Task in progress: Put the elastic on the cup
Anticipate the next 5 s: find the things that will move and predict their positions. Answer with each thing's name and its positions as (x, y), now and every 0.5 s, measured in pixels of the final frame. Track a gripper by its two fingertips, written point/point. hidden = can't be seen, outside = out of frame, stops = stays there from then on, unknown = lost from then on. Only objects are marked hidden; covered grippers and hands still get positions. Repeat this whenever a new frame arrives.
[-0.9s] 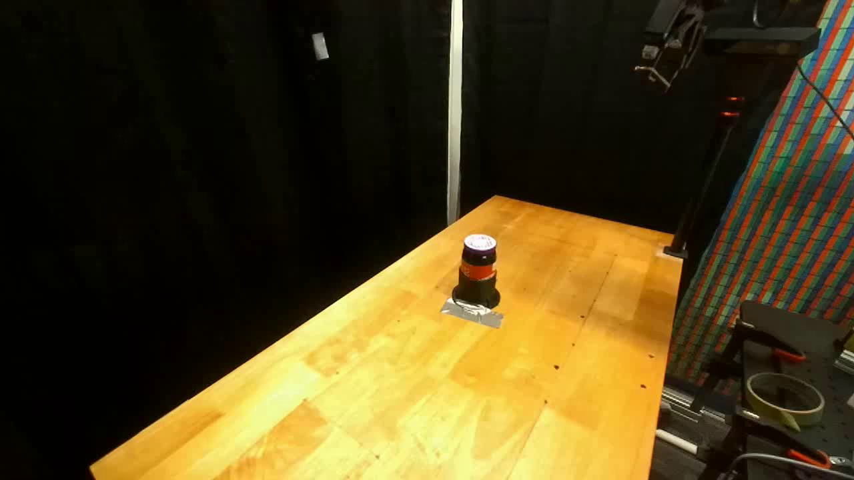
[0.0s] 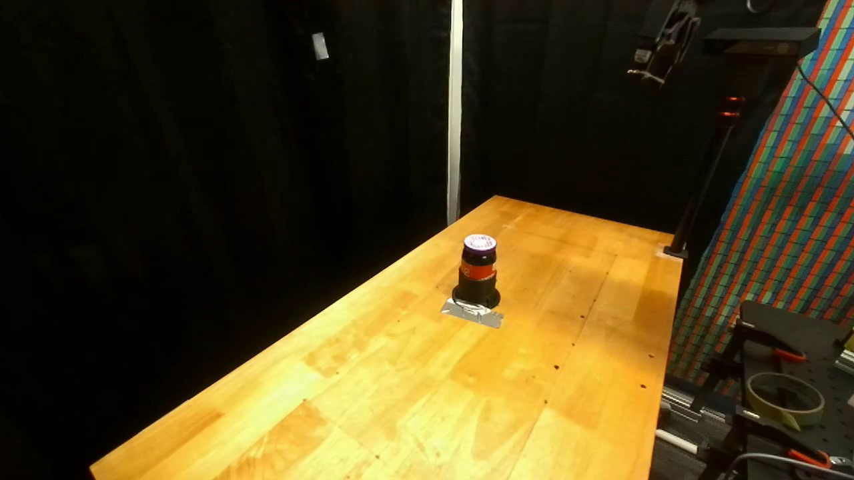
thin elastic band: (646, 75) (585, 124) (525, 174) (486, 213) (474, 230) (469, 237) (475, 245) (484, 250) (490, 253) stops
gripper: (650, 89)/(633, 82) (582, 127)/(562, 133) (522, 175)/(501, 188) (495, 210)/(473, 227) (483, 225)/(459, 241) (480, 231)/(455, 248) (484, 239)/(460, 256) (499, 241)/(473, 259) (520, 249)/(492, 265) (517, 256)/(497, 267) (509, 262)/(506, 264)

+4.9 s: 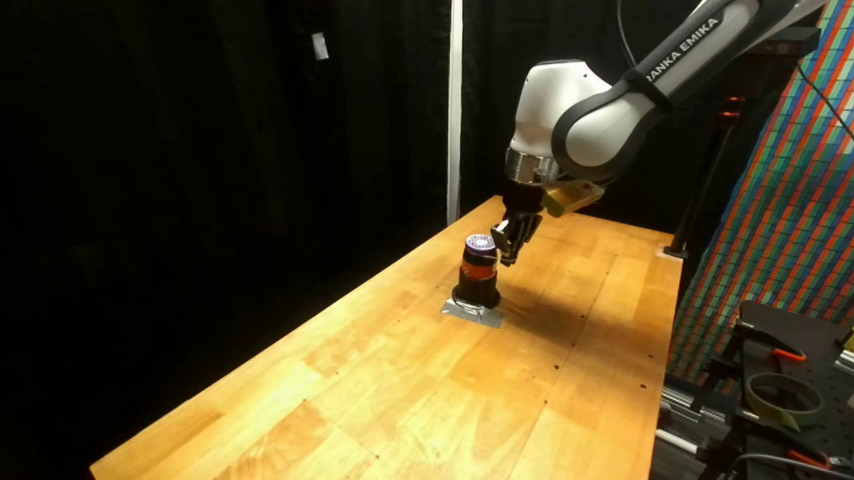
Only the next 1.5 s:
gripper: (510, 262)/(505, 265) (506, 263)/(503, 265) (504, 257)/(501, 258) (504, 246)/(501, 246)

